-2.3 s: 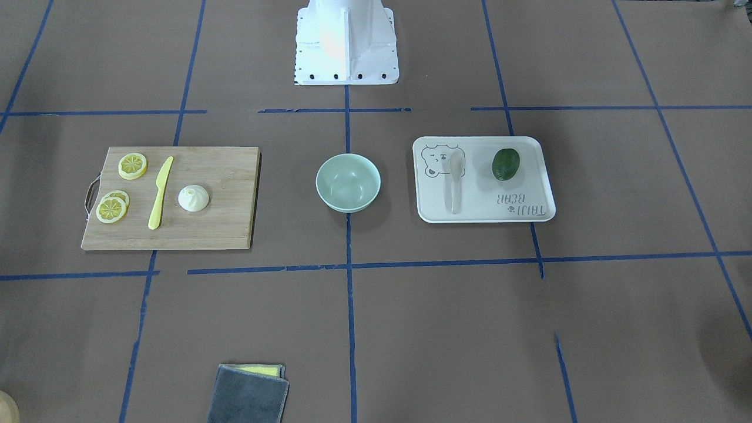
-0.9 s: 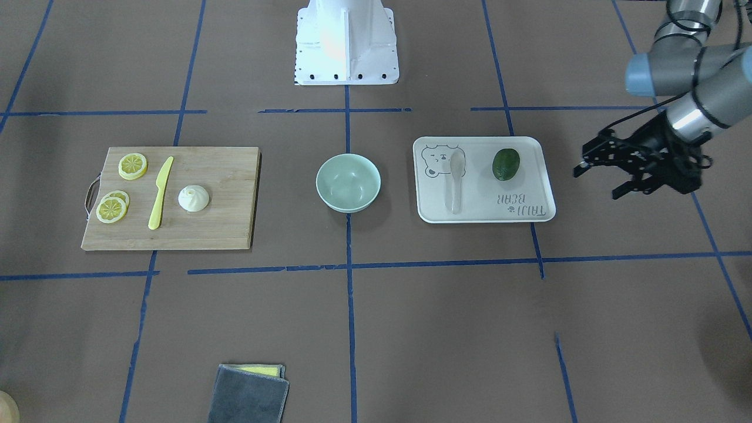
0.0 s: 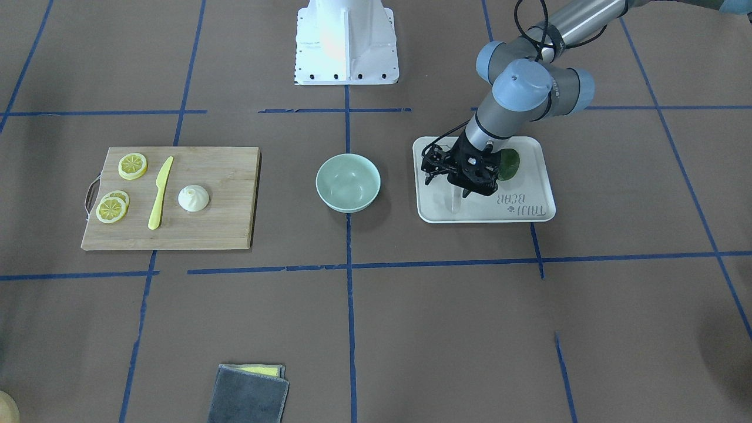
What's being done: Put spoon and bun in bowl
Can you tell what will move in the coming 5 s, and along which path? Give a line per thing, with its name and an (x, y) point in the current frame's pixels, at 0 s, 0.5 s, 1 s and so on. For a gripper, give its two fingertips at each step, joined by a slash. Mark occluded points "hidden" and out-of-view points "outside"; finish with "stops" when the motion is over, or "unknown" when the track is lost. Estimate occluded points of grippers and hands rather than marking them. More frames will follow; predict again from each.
white spoon: (456, 179) (455, 179) (455, 179) (450, 177) (427, 180) (394, 185) (361, 191) (351, 193) stops
robot's left gripper: (463, 195)/(428, 183) (470, 204)/(437, 195) (465, 205)/(447, 200) (458, 200)/(451, 199) (420, 196)/(413, 195) (372, 212)/(368, 211) (372, 214)/(355, 212) (423, 217)/(387, 211) (470, 215)/(433, 208) stops
robot's right gripper: outside outside outside outside outside outside (16, 163)/outside (116, 183)/(72, 189) (192, 187)/(147, 190) (206, 189)/(163, 191) (207, 192)/(169, 194)

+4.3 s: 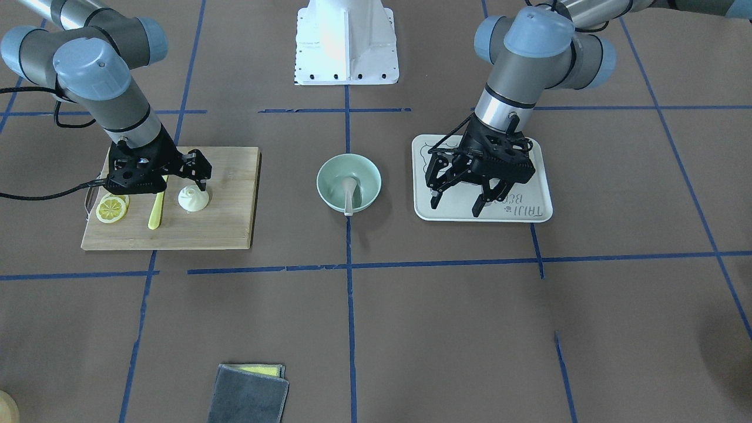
white bun: (194, 197) (194, 197) (196, 198) (202, 200) (209, 202) (236, 197) (292, 181) (341, 171) (355, 194) stops
robot's left gripper: (473, 215)/(435, 207) (474, 215)/(436, 207) (477, 213)/(439, 205) (481, 211)/(442, 204) (481, 212)/(443, 204) (483, 211)/(445, 203) (525, 194)/(479, 185) (570, 192)/(522, 182) (577, 192)/(528, 183) (631, 197)/(580, 184) (745, 199)/(692, 182)
robot's right gripper: (202, 189)/(157, 191) (208, 191)/(167, 193) (208, 194)/(173, 196) (212, 197)/(181, 199) (215, 200)/(189, 202) (242, 200)/(217, 201) (309, 179)/(284, 180) (357, 169)/(332, 169) (366, 168)/(331, 168) (293, 179)/(252, 176) (130, 191)/(83, 188)

